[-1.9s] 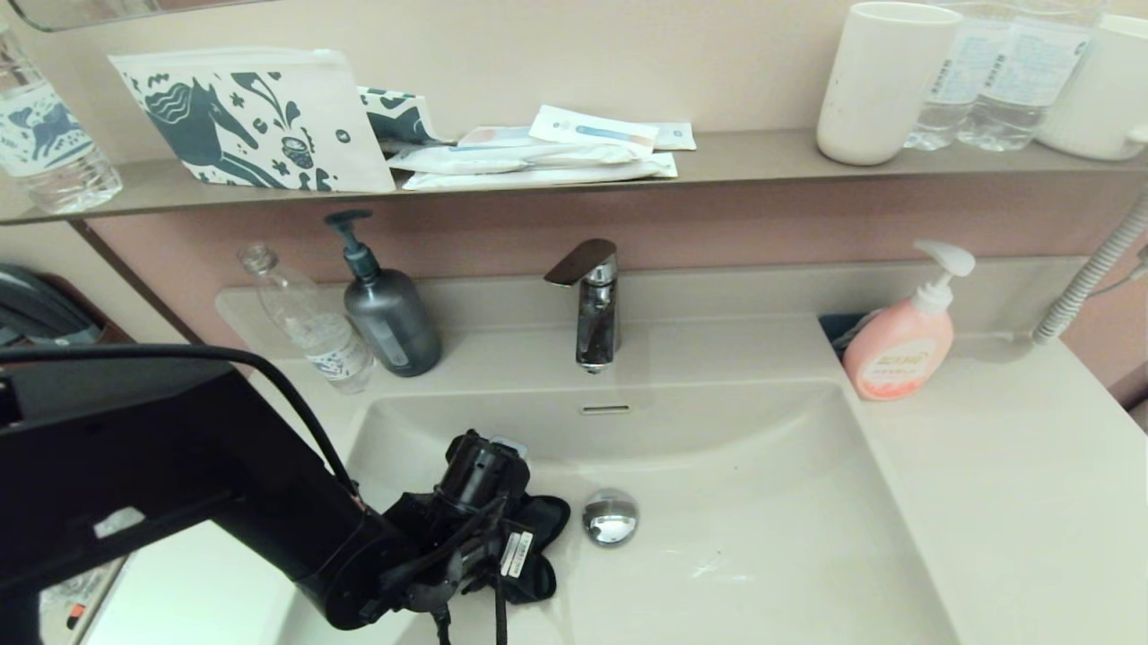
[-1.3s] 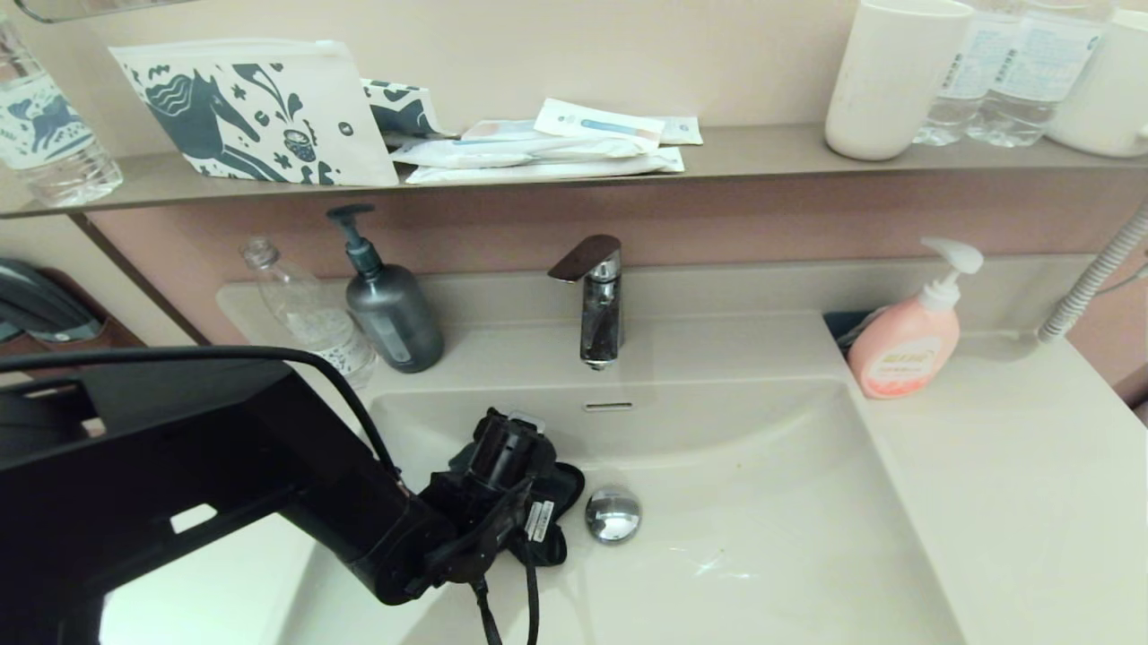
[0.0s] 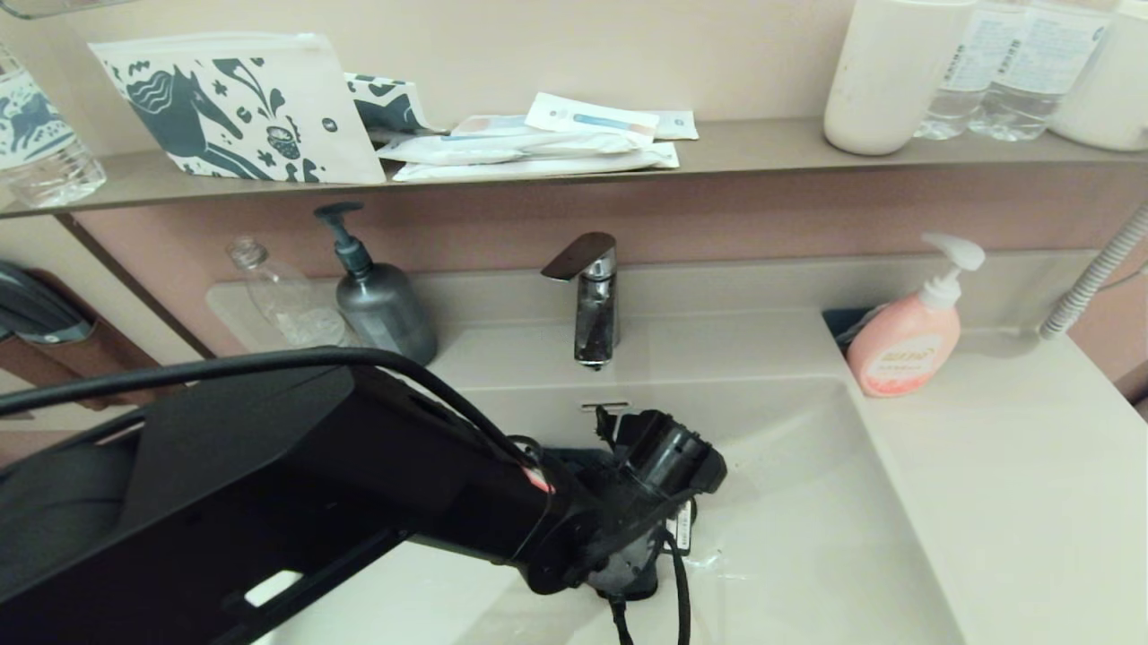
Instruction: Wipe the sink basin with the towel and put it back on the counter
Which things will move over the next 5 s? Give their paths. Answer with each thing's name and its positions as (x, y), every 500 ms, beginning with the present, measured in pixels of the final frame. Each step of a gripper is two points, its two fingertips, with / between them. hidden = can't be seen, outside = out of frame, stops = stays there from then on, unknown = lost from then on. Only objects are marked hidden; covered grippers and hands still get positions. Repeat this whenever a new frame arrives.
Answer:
dark grey and green towel: (642, 514) (630, 511) (582, 498) (528, 490) (516, 481) (537, 469) (569, 460) (589, 465) (614, 479) (638, 493) (656, 510)
robot's left gripper: (648, 505)/(651, 506) (591, 510)/(594, 510) (528, 473)/(530, 473) (485, 483)/(488, 484) (478, 467)/(481, 467) (521, 451)/(524, 451) (557, 448)/(560, 448) (584, 452)/(587, 452) (607, 459)/(610, 459) (639, 461)/(642, 461) (679, 482)/(682, 483)

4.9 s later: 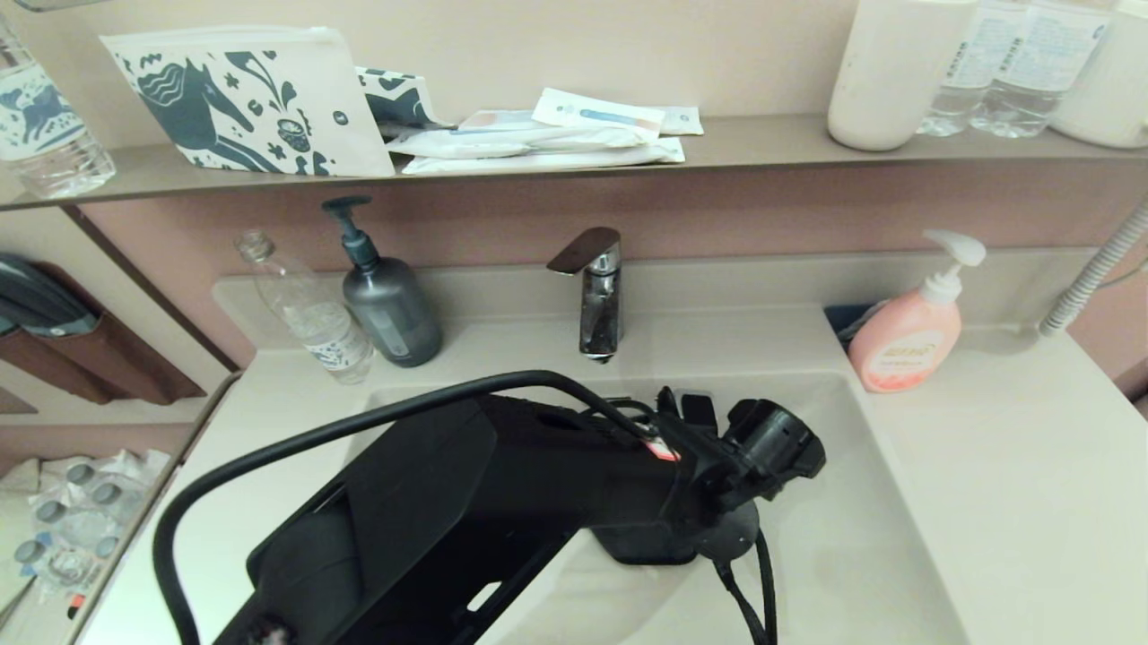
dark grey and green towel: (660, 505) (630, 540) (547, 573) (473, 575) (461, 569) (458, 555) (465, 525) (466, 488) (456, 468) (434, 491) (424, 509)
robot's left gripper: (676, 478)/(679, 478) (644, 518)/(646, 519) (548, 551)/(552, 551) (419, 578)/(423, 579) (377, 608)/(381, 609) (377, 577)/(380, 579) (397, 530)/(400, 531) (402, 487)/(405, 488) (378, 459)/(380, 461) (339, 493)/(341, 495) (295, 548)/(298, 550)

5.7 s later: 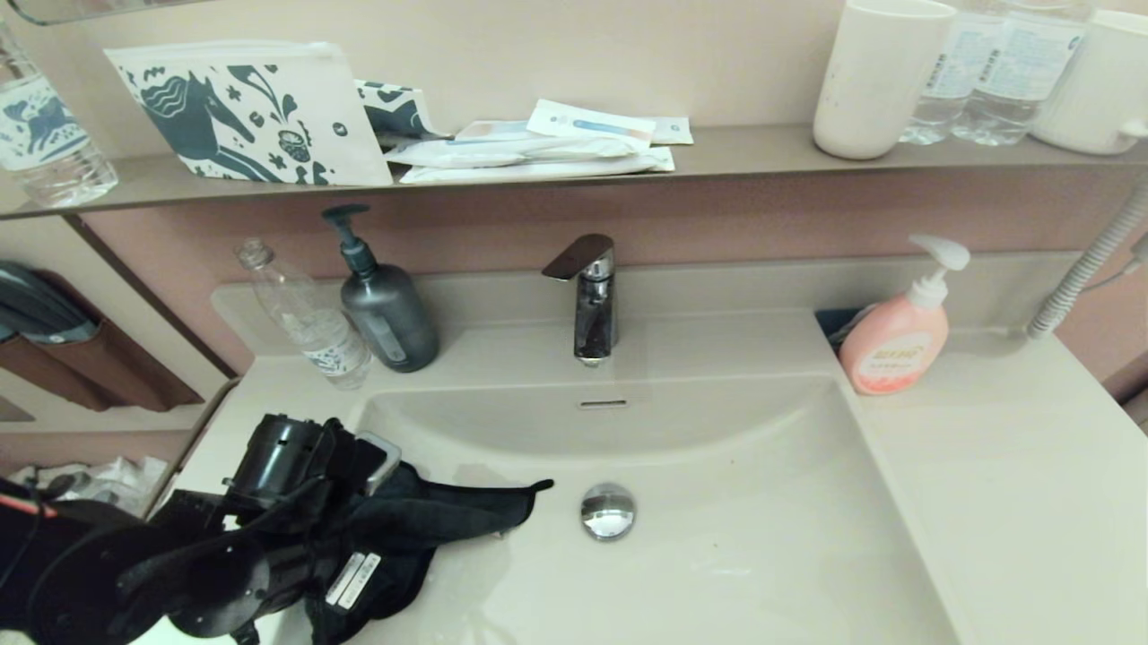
dark grey and green towel: (411, 536) (418, 514) (426, 492) (428, 480) (404, 507) (381, 534) (386, 496) (457, 455) (506, 403) (529, 394) (522, 396)
robot's left gripper: (304, 540)/(307, 542) (358, 479)/(361, 480) (376, 440)/(379, 441) (351, 478)/(353, 480) (286, 576)/(289, 579) (257, 578)/(260, 580) (340, 471)/(343, 472) (438, 409)/(441, 409) (480, 359)/(484, 359) (524, 349)/(527, 349) (512, 351)/(514, 351)

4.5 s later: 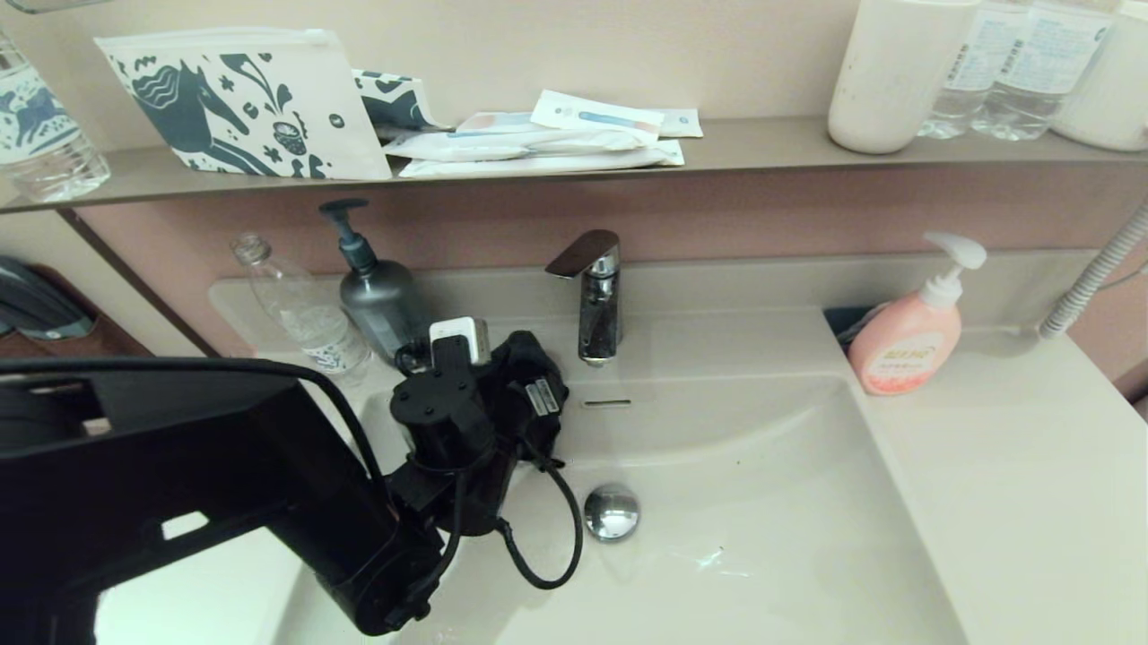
dark grey and green towel: (529, 394) (522, 396) (515, 387) (537, 378) (578, 376) (557, 376) (521, 373) (536, 373) (562, 376) (554, 375) (546, 373)
robot's left gripper: (522, 351)/(525, 350) (515, 351)/(517, 351) (483, 343)/(486, 343) (534, 333)/(537, 334) (579, 331)/(581, 331) (539, 330)/(542, 330) (485, 332)/(488, 332) (527, 327)/(529, 327) (556, 320)/(559, 320) (495, 329)/(498, 329) (496, 326)/(499, 326)

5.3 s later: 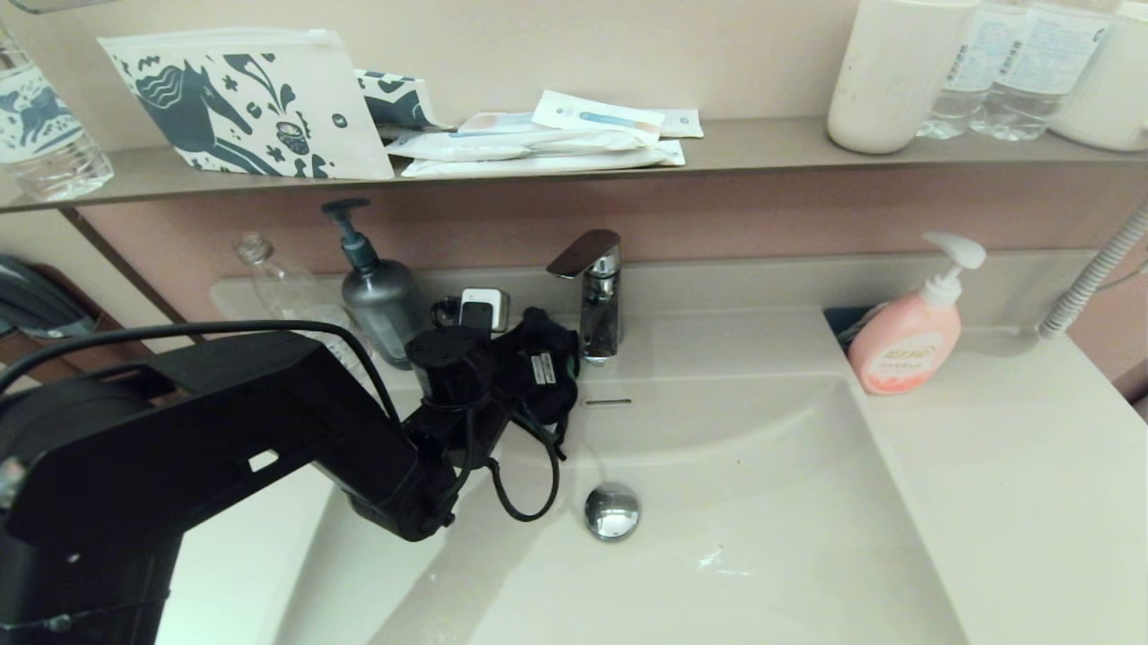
dark grey and green towel: (542, 373) (517, 394) (492, 415) (467, 436) (482, 447) (536, 448) (570, 442) (533, 458) (454, 468) (355, 455) (256, 458)
robot's left gripper: (536, 325)/(539, 326) (541, 352)/(544, 352) (474, 405)/(477, 405) (417, 401)/(420, 401) (432, 417)/(435, 417) (510, 404)/(513, 404) (551, 393)/(554, 393) (501, 415)/(503, 415) (379, 441)/(383, 441) (286, 432)/(290, 432) (183, 415)/(188, 415)

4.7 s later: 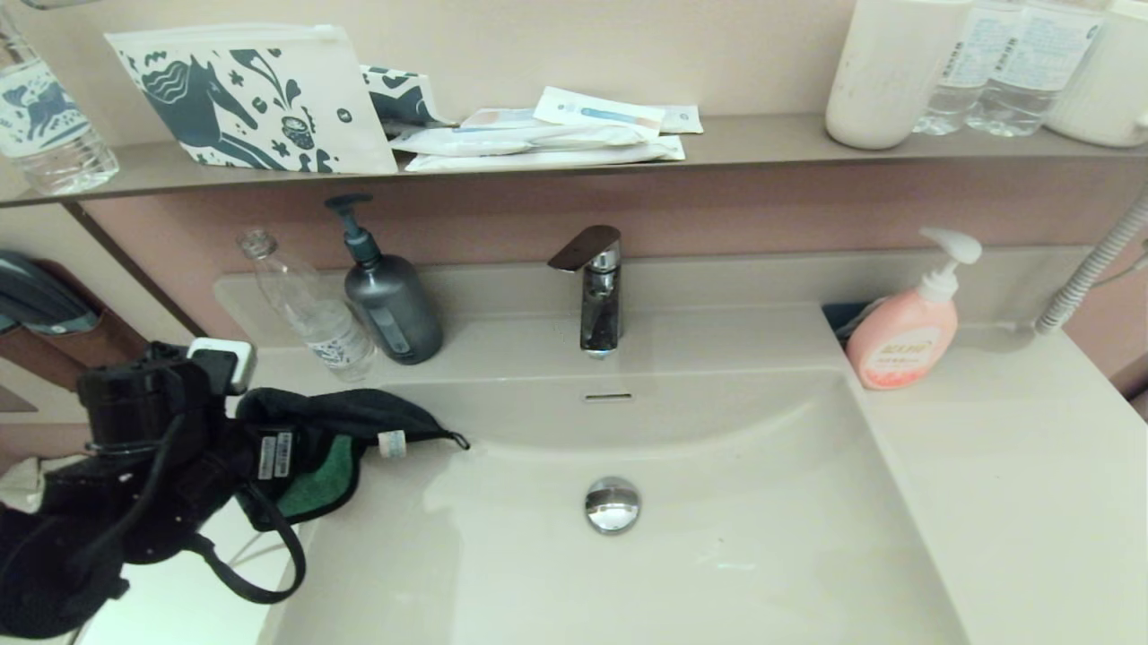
dark grey and green towel: (319, 448) (232, 465) (246, 504) (256, 525) (274, 499) (259, 505) (222, 530) (226, 528) (233, 523) stops
robot's left gripper: (250, 422)/(254, 422) (172, 429)/(177, 429) (218, 467)/(221, 467) (238, 515)/(241, 515) (277, 483)/(280, 483) (248, 484)/(251, 484) (189, 510)/(193, 510) (215, 495)/(219, 495) (223, 473)/(263, 478) (167, 467)/(249, 476) (130, 467)/(229, 479)

